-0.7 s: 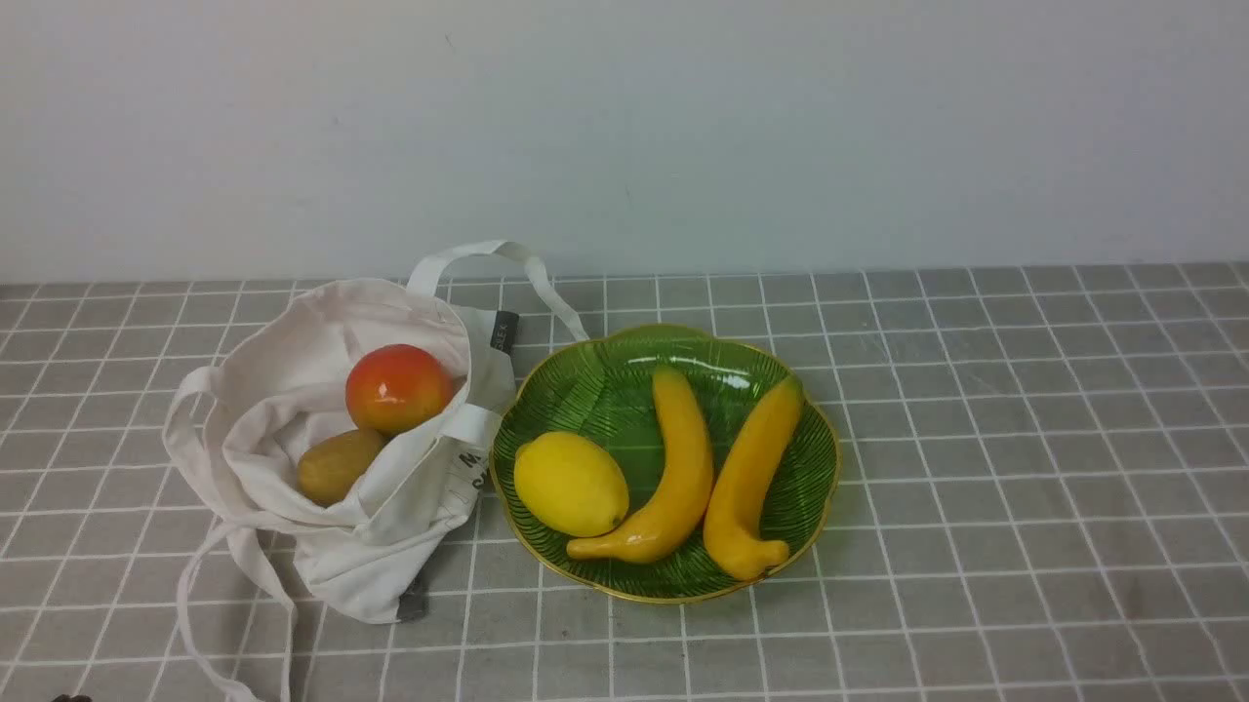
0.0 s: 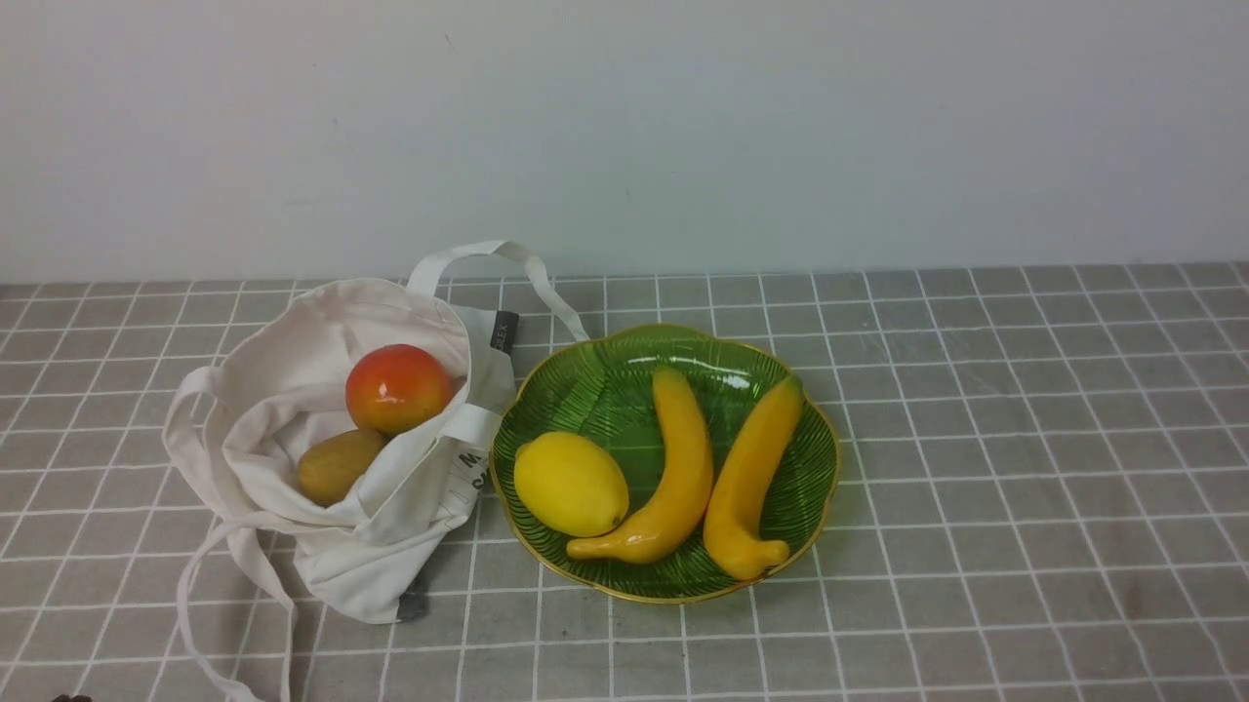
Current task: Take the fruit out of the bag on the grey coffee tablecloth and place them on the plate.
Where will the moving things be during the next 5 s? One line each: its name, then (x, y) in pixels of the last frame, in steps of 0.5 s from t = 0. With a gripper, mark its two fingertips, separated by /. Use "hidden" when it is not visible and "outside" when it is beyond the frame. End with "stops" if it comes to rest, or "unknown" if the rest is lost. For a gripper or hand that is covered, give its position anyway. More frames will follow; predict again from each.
brown kiwi: (341, 466) (341, 466) (341, 466) (341, 466) (341, 466) (341, 466) (340, 467) (335, 471) (324, 480) (313, 488) (359, 399)
red mango: (398, 390) (398, 390) (398, 390) (398, 390) (398, 390) (398, 390) (398, 390) (395, 392) (389, 395) (382, 399) (372, 406)
white cloth tote bag: (341, 441) (341, 441) (341, 441) (341, 441) (341, 441) (341, 441) (341, 442) (338, 446) (329, 454) (320, 462) (317, 463)
robot's left gripper: outside outside outside (142, 651)/(142, 651) (271, 586)/(271, 586) (307, 467)/(307, 467) (322, 432)/(342, 439) (319, 429)/(386, 469) (341, 448)/(379, 469) (329, 452)/(369, 472) (243, 309)/(295, 330)

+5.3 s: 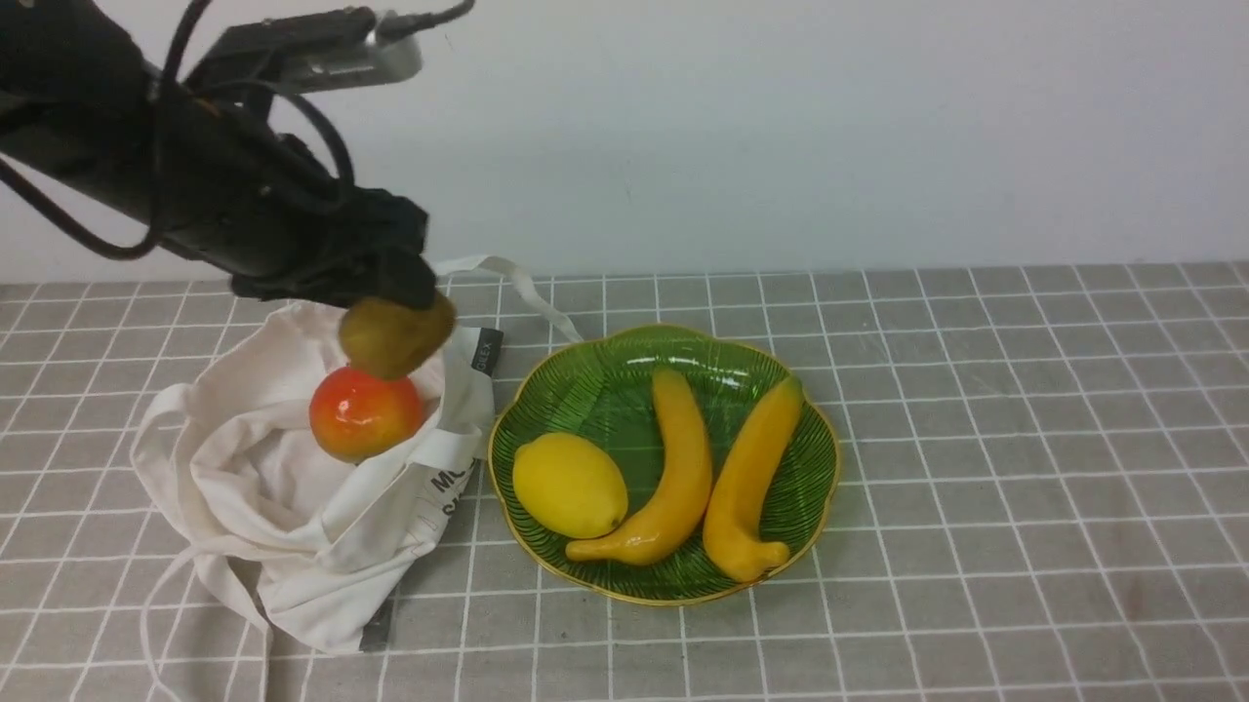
brown kiwi: (396, 331) (642, 398) (599, 421) stops
robot's left gripper: (365, 293)/(418, 293) (620, 350)/(676, 359) (616, 334)/(687, 354) (388, 269)/(388, 269) (289, 537)/(289, 537) (300, 610)/(300, 610) (119, 588)/(119, 588) outside outside stops

